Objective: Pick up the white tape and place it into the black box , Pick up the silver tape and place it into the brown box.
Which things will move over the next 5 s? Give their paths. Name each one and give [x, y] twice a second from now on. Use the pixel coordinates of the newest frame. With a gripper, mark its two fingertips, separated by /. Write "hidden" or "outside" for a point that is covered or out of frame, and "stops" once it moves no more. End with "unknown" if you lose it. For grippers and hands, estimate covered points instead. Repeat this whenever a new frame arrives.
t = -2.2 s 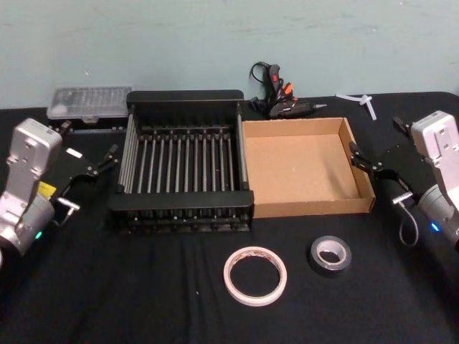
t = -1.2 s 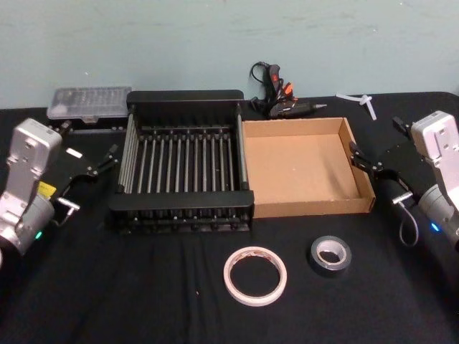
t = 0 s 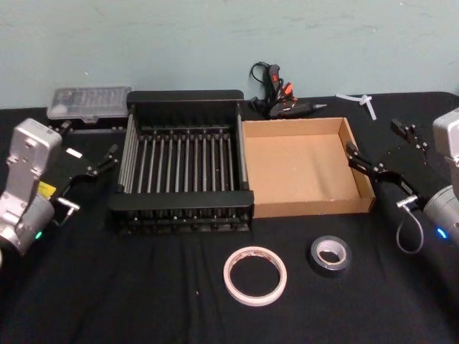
robot's right gripper: [350, 138]/[393, 119] [341, 157]/[383, 138] [333, 188]/[373, 172] [333, 217]/[372, 200] [335, 242]/[372, 223] [334, 244]/[371, 226] [330, 242]/[366, 224] [329, 243]/[365, 225] [329, 242]/[365, 225] [336, 238]/[357, 228] [345, 235]/[351, 232]

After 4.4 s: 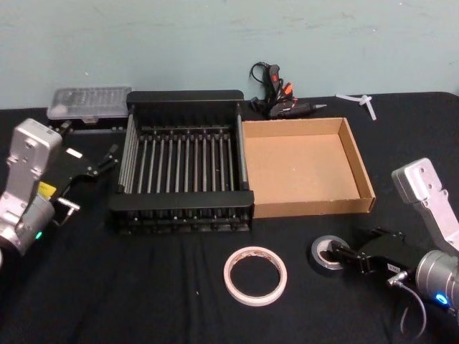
silver tape roll: [331, 255] [335, 253] [337, 243] [337, 210] [338, 170] [326, 154] [308, 152] [306, 153] [303, 163] stops
robot's right gripper: [334, 239]/[359, 227] [344, 235]/[352, 231] [345, 231]/[351, 228] [344, 194]/[350, 190] [349, 150]/[356, 146] [334, 128]/[340, 124] [314, 135]/[320, 132] [311, 138]/[318, 134] [303, 140]/[324, 130] [296, 144]/[331, 126] [297, 143]/[333, 125]

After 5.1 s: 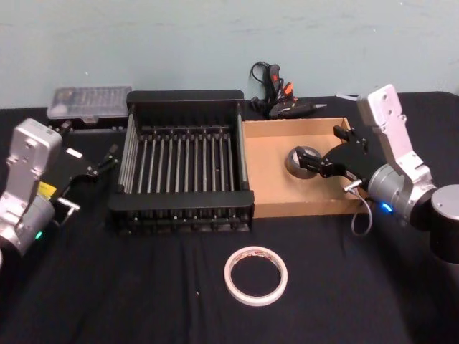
robot's right gripper: [298, 144]/[334, 126] [299, 161]/[335, 143] [285, 197]/[320, 176] [270, 235]/[304, 212] [261, 254]/[294, 229] [256, 261]/[288, 234] [254, 263]/[285, 236] stops

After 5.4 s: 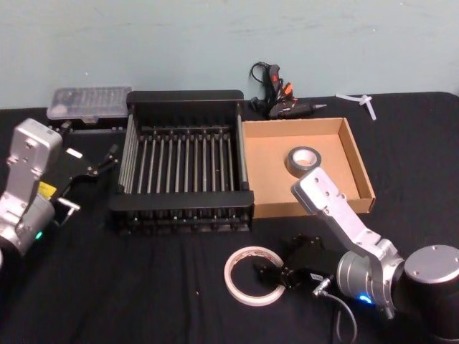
white tape roll: [255, 277] [257, 277] [258, 277] [257, 267] [255, 245] [251, 217] [246, 178] [224, 166] [202, 154] [189, 150] [191, 159]
robot's right gripper: [256, 260]/[281, 238] [265, 253]/[274, 245] [269, 251]/[272, 248] [268, 241]/[272, 238] [267, 219]/[270, 216] [262, 191]/[266, 187] [263, 145]/[267, 141] [241, 109]/[245, 105] [208, 108]/[211, 105] [199, 128]/[202, 124] [200, 129]/[203, 126]

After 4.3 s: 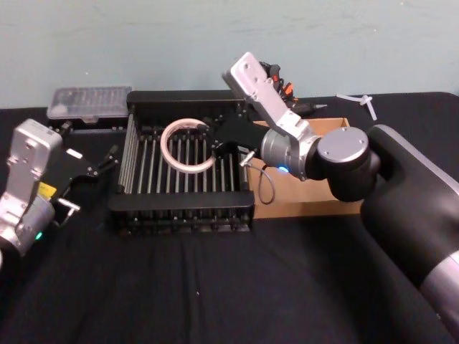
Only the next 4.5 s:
white tape roll: [189, 146] [191, 156] [192, 165] [194, 171] stops
robot's right gripper: [200, 121]/[203, 118] [199, 129]/[203, 126] [196, 132]/[205, 123] [188, 138]/[211, 116] [187, 136]/[216, 109] [225, 114]/[259, 88] [290, 117]/[330, 93] [315, 148]/[356, 124] [318, 158]/[359, 135] [318, 158]/[358, 135]

